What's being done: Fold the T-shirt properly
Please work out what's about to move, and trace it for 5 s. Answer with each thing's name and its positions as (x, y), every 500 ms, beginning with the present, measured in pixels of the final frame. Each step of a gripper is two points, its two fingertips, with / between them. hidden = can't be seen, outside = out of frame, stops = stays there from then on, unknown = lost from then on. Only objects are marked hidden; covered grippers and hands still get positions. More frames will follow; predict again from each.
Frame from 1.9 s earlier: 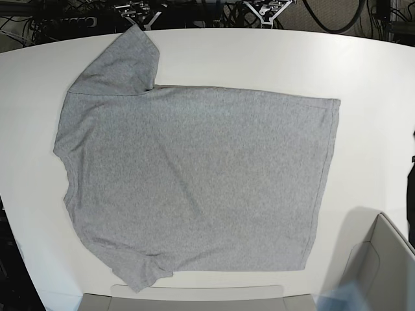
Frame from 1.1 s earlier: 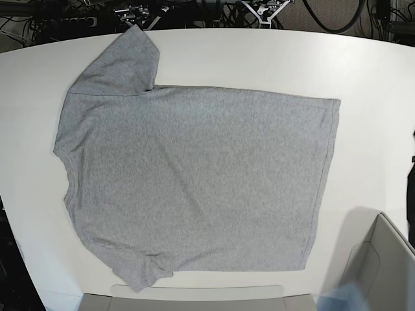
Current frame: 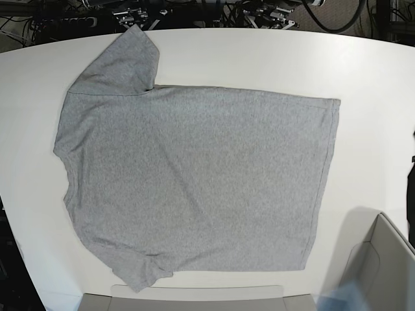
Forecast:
robot's left gripper: (261, 22)/(261, 22) (266, 7)/(265, 7) outside outside (356, 24)/(355, 24) (377, 99)/(377, 99) (370, 124)/(369, 124) (363, 123)/(341, 123) (360, 128)/(338, 125) (357, 126)/(335, 123) (348, 118)/(329, 119)
robot's right gripper: (147, 21)/(147, 21) (142, 11)/(141, 11) outside outside (126, 32)/(125, 32) (119, 82)/(119, 82) (117, 112)/(116, 112) (121, 115)/(104, 116) (83, 76)/(72, 70) (107, 64)/(99, 58) (129, 66)/(122, 58)

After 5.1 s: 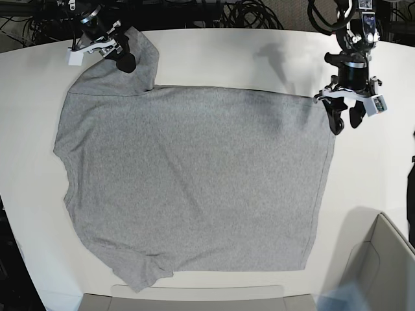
grey T-shirt: (188, 172) (188, 172) (188, 172) (188, 171) (187, 166) (191, 154) (192, 159) (193, 170) (194, 178) (194, 182) (194, 185)
robot's left gripper: (344, 121)/(328, 124) (361, 103)/(355, 114) (339, 108)/(330, 118) (329, 108)/(326, 112) (331, 100)/(331, 100) (346, 76)/(345, 77) (349, 96)/(348, 97) (340, 112)/(340, 113) (340, 135)/(339, 136) (340, 153)/(339, 154) (341, 160)/(340, 161)
robot's right gripper: (129, 65)/(122, 58) (127, 64)/(119, 58) (127, 67)/(119, 60) (123, 66)/(121, 64) (100, 60)/(100, 60) (78, 57)/(77, 57) (78, 82)/(77, 82) (81, 115)/(81, 115) (79, 136)/(78, 136) (87, 161)/(86, 161) (90, 183)/(89, 182)

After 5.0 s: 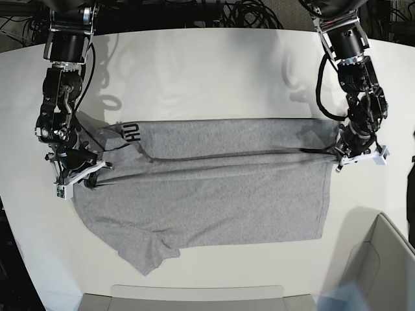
grey T-shirt: (194, 185) (193, 187) (193, 187) (193, 187) (193, 187) (193, 187) (193, 187) (195, 178) (198, 167) (207, 144) (214, 118)
robot's left gripper: (341, 160)/(340, 161) (341, 160)/(339, 163) (352, 167)/(346, 176) (353, 140)/(345, 149) (352, 140)/(345, 149) (342, 129)/(336, 140) (330, 126)/(323, 136) (330, 126)/(327, 131) (342, 107)/(342, 108) (353, 76)/(352, 77) (366, 63)/(365, 64)
robot's right gripper: (90, 183)/(89, 182) (95, 186)/(92, 186) (80, 202)/(66, 198) (66, 126)/(57, 119) (61, 136)/(52, 129) (69, 137)/(60, 130) (67, 136)/(58, 130) (62, 132)/(60, 131) (60, 121)/(59, 121) (75, 84)/(74, 84) (68, 70)/(68, 70)

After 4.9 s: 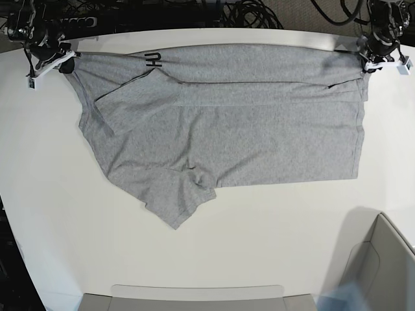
robot's left gripper: (366, 63)/(365, 64) (370, 60)/(364, 67) (392, 81)/(386, 88) (389, 123)/(383, 130) (384, 119)/(379, 126) (380, 118)/(374, 126) (379, 119)/(374, 126) (369, 134)/(364, 142) (360, 160)/(353, 170) (361, 158)/(351, 166) (359, 165)/(349, 172)
robot's right gripper: (67, 70)/(67, 70) (75, 76)/(67, 74) (63, 105)/(52, 104) (116, 200)/(104, 200) (125, 178)/(114, 177) (122, 147)/(111, 148) (106, 208)/(95, 205) (135, 196)/(125, 195) (143, 194)/(133, 193) stops

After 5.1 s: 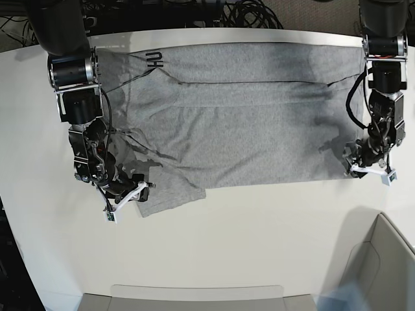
grey T-shirt: (213, 118) (213, 118) (212, 119) (212, 119) (212, 118) (213, 115) (214, 107) (214, 102) (214, 96) (214, 92) (213, 89)
robot's left gripper: (358, 162)/(348, 170) (347, 165)/(338, 169) (344, 168)/(343, 168) (352, 172)/(350, 173) (351, 167)/(349, 168) (358, 164)/(356, 165) (360, 146)/(359, 147) (357, 132)/(356, 132) (365, 115)/(364, 115) (360, 105)/(359, 106) (363, 92)/(362, 92)
robot's right gripper: (143, 193)/(133, 192) (143, 195)/(134, 194) (137, 206)/(136, 206) (139, 216)/(139, 216) (142, 215)/(141, 215) (126, 213)/(125, 213) (123, 187)/(123, 187) (115, 173)/(115, 173) (112, 156)/(111, 156) (101, 140)/(100, 140) (94, 118)/(93, 118)

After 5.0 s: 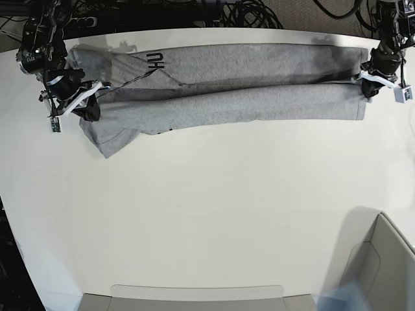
grey T-shirt: (213, 89) (213, 87) (213, 87) (213, 87) (213, 87) (213, 87) (212, 87) (214, 90) (224, 94) (227, 95) (217, 95)
robot's left gripper: (363, 92)/(362, 92) (360, 82)/(359, 82) (354, 73)/(348, 75) (371, 78)/(361, 85) (371, 78)/(362, 85) (365, 73)/(355, 77) (353, 74)/(342, 75) (349, 78)/(347, 79) (375, 109)/(372, 109) (350, 107)/(348, 107) (302, 93)/(299, 92)
robot's right gripper: (94, 118)/(93, 118) (97, 100)/(96, 101) (101, 96)/(94, 96) (103, 100)/(91, 101) (103, 102)/(91, 103) (103, 102)/(91, 104) (103, 102)/(91, 103) (101, 103)/(89, 104) (101, 108)/(89, 109) (105, 109)/(93, 109) (105, 109)/(93, 110)

